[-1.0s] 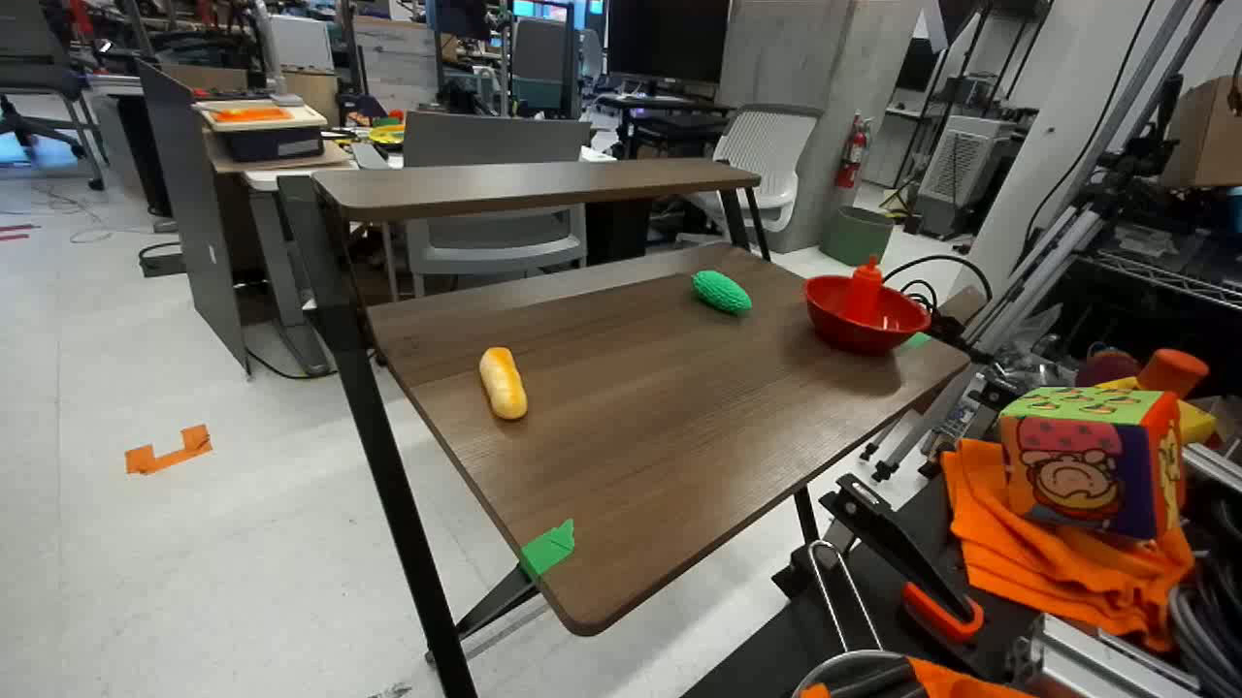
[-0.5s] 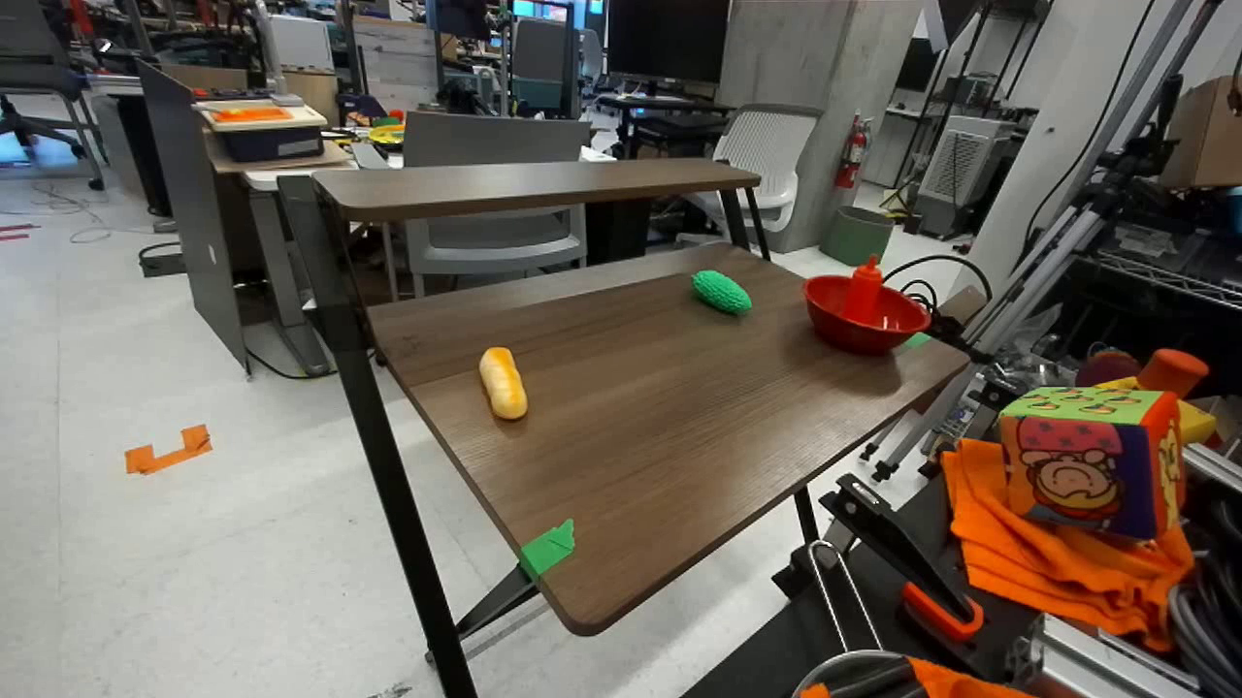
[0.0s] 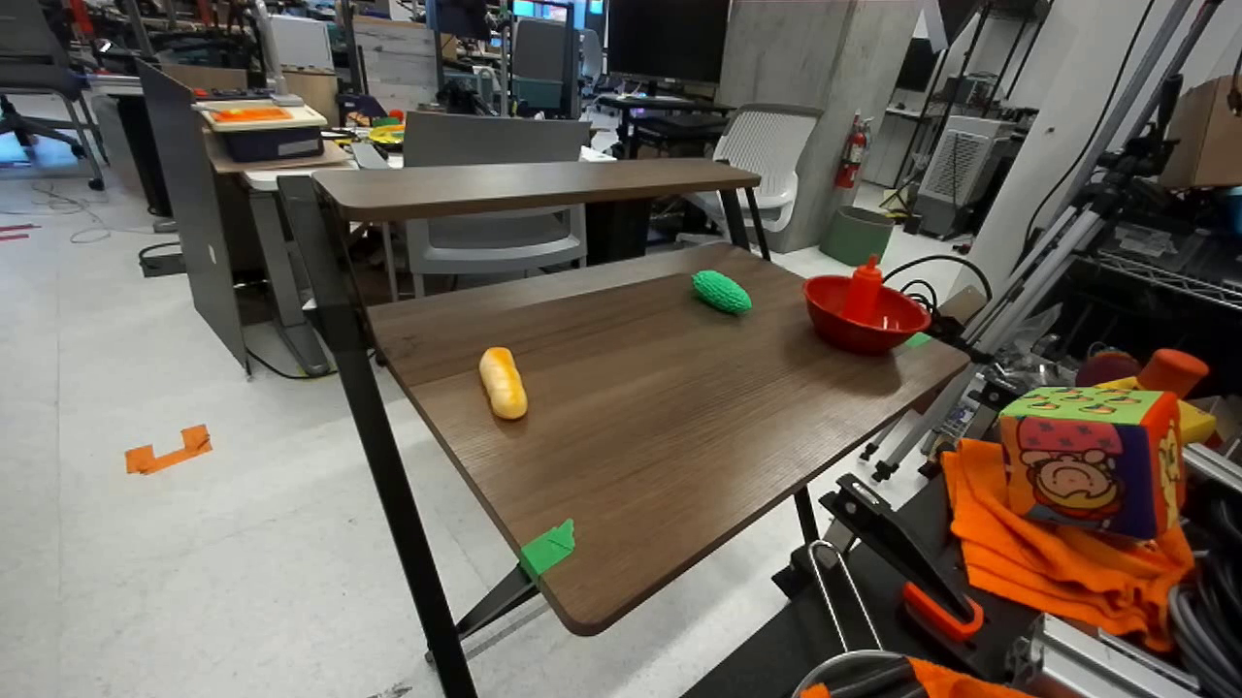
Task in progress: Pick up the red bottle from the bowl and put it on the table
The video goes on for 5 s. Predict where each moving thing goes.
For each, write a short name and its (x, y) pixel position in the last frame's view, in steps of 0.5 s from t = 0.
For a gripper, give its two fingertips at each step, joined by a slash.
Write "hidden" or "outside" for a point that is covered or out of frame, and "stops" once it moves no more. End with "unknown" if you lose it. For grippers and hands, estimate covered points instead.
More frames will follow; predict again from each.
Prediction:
red squeeze bottle: (862, 301) (862, 301) (862, 301) (862, 301) (862, 301) (863, 300) (868, 300) (873, 299) (862, 289) (837, 271) (813, 253)
gripper: outside outside (960, 106)/(920, 121) (904, 188)/(867, 207) (895, 221)/(860, 242) (886, 249)/(854, 271) (869, 270)/(839, 293) (867, 285)/(854, 299) (883, 274)/(875, 285) (839, 221)/(831, 230) (810, 229)/(805, 239)

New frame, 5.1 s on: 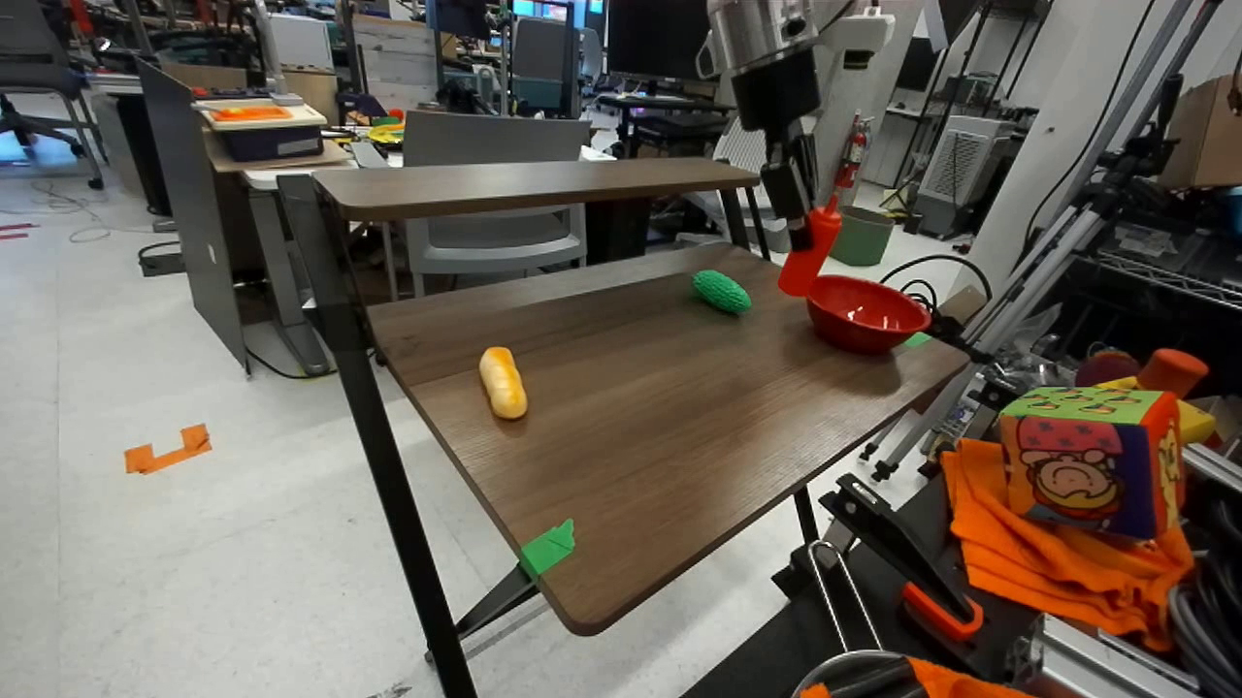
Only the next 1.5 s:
red squeeze bottle: (809, 250) (805, 302) (805, 324) (808, 331)
gripper: (808, 237)/(804, 246) (802, 289)/(800, 299) (802, 321)/(800, 332) (805, 302)/(801, 328)

